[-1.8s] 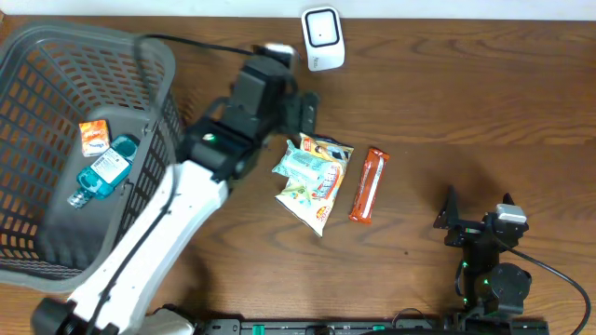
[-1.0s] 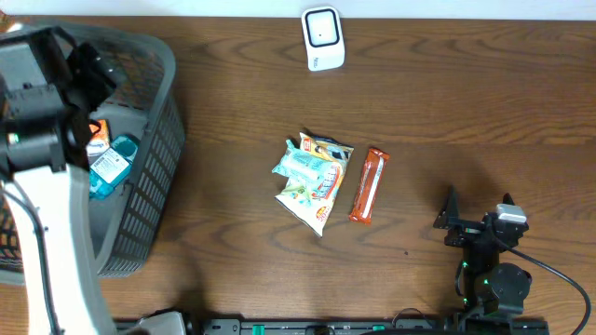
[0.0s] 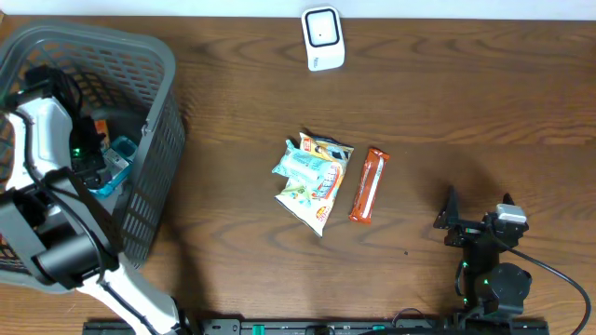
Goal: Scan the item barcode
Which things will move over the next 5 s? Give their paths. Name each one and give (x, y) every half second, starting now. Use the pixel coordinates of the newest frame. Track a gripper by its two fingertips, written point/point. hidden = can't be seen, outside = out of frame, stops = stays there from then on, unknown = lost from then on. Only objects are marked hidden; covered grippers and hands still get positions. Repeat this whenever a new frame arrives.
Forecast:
teal mouthwash bottle: (105, 171) (103, 170) (103, 164) (103, 155) (105, 156) (106, 150) (106, 150) (106, 151) (107, 155) (106, 156) (96, 151)
small orange pack: (94, 138) (95, 133) (96, 130) (98, 126) (98, 126) (101, 121) (101, 121) (101, 120) (103, 118) (101, 118) (98, 120)
robot's left gripper: (98, 187)/(87, 149) (110, 191)/(98, 156) (109, 187)/(97, 153) (100, 169)/(99, 155) (102, 169)/(103, 151) (66, 133)/(66, 122) (60, 152)/(62, 102) (77, 165)/(90, 123) (94, 178)/(104, 140) (96, 171)/(102, 145) (81, 170)/(88, 142)

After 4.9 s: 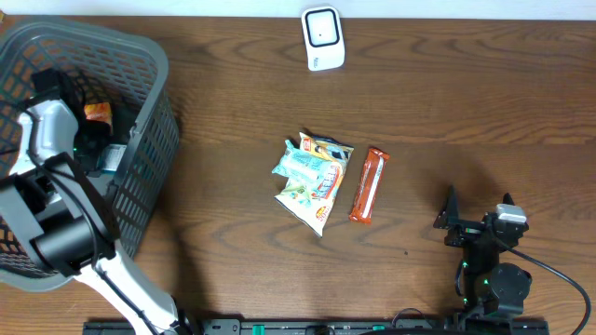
teal mouthwash bottle: (102, 157) (71, 124) (152, 108) (287, 148) (347, 189) (350, 193) (342, 193) stops
yellow and white snack bag: (315, 182) (315, 182) (315, 182) (315, 182) (315, 182) (314, 176) (306, 170) stops
light teal wipes packet: (303, 165) (303, 165) (303, 165) (303, 165) (303, 165) (299, 157) (292, 149) (287, 148) (283, 148) hidden (283, 148)
robot's left gripper: (89, 173)/(96, 146) (30, 138)/(32, 100) (107, 90)/(118, 54) (287, 121)/(315, 103) (335, 172)/(365, 170) (345, 171)/(373, 177) (324, 167)/(360, 178) (328, 141)/(373, 153) (320, 124)/(369, 138) (297, 104)/(351, 117) (225, 78)/(287, 77)

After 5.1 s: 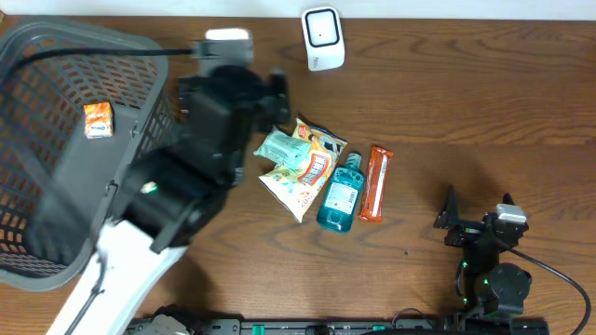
small orange pack: (98, 120) (98, 120) hidden (98, 120) (98, 120) (98, 120) hidden hidden hidden hidden (263, 106)
robot's left gripper: (201, 71)/(265, 66) (154, 71)/(223, 58) (130, 62)/(198, 43) (21, 91)/(79, 47) (27, 118)/(58, 70) (73, 143)/(87, 102) (95, 151)/(105, 113) (98, 148)/(106, 111) (102, 130)/(102, 127) (67, 110)/(68, 107) (173, 116)/(175, 114)

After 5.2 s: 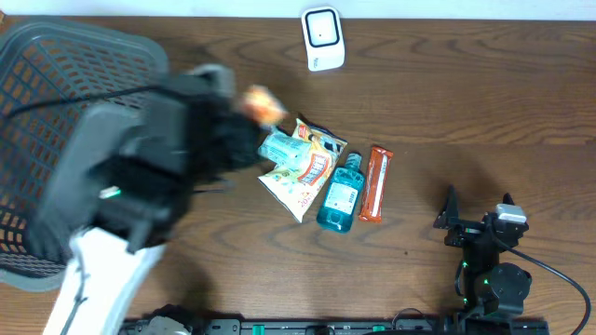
grey plastic basket: (78, 152) (78, 152) (78, 152) (78, 152) (74, 153) (54, 162) (48, 165) stops
small orange pack: (263, 106) (348, 122) (388, 123) (375, 113) stops
robot's left gripper: (262, 129)/(265, 128) (382, 136)/(385, 136) (376, 145)/(408, 148) (332, 105)/(374, 112) (207, 101)/(212, 100) (157, 95)/(161, 93) (182, 81)/(191, 79) (95, 84)/(98, 83) (0, 269)/(0, 267) outside (29, 106)/(86, 106)

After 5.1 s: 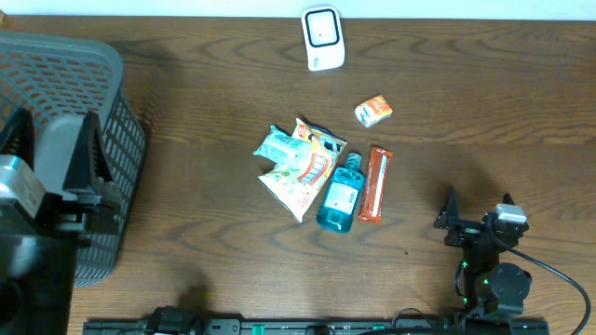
teal mouthwash bottle: (342, 194) (342, 194) (342, 194) (342, 194) (342, 194) (342, 194) (342, 194) (342, 194) (341, 194) (338, 192) (325, 189)
yellow and white snack bag: (303, 168) (303, 168) (303, 168) (303, 168) (303, 168) (303, 168) (303, 168) (303, 168) (303, 168) (301, 168) (290, 166)
light teal wipes packet: (283, 148) (283, 148) (283, 148) (283, 148) (283, 148) (283, 148) (283, 148) (283, 148) (283, 148) (281, 148) (268, 148)
robot's left gripper: (30, 108)/(90, 111) (43, 123)/(123, 141) outside/(78, 312) outside outside outside outside/(26, 287) outside/(66, 229) outside/(49, 228) stops
robot's right gripper: (453, 186)/(503, 194) (452, 185)/(499, 194) (420, 192)/(439, 194) (395, 214)/(401, 213) (386, 228)/(394, 218) (389, 222)/(404, 226) (412, 188)/(447, 206) (374, 186)/(423, 194) (363, 180)/(405, 183) (362, 192)/(400, 193) (349, 189)/(386, 187)

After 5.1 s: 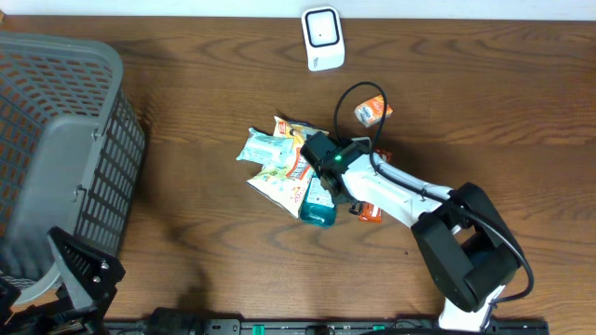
teal mouthwash bottle: (322, 188) (322, 188) (315, 196) (307, 205) (300, 213) stops
red snack bar: (375, 183) (375, 183) (375, 182) (374, 180) (373, 179) (373, 179) (385, 178) (365, 184) (345, 191) (333, 195) (333, 195)
robot's left gripper: outside/(49, 228) outside/(45, 231) outside/(45, 232) outside/(45, 232) outside/(45, 232) outside/(44, 233) outside/(44, 233) outside/(44, 233) outside/(67, 213) (43, 209)/(117, 186) (125, 177)/(186, 176)
robot's right gripper: (351, 188)/(386, 185) (367, 181)/(390, 179) (392, 185)/(398, 184) (364, 172)/(364, 172) (332, 194)/(365, 173) (354, 193)/(374, 185) (380, 184)/(386, 183) (379, 182)/(379, 182) (336, 177)/(336, 177) (312, 190)/(344, 174) (295, 205)/(336, 192)

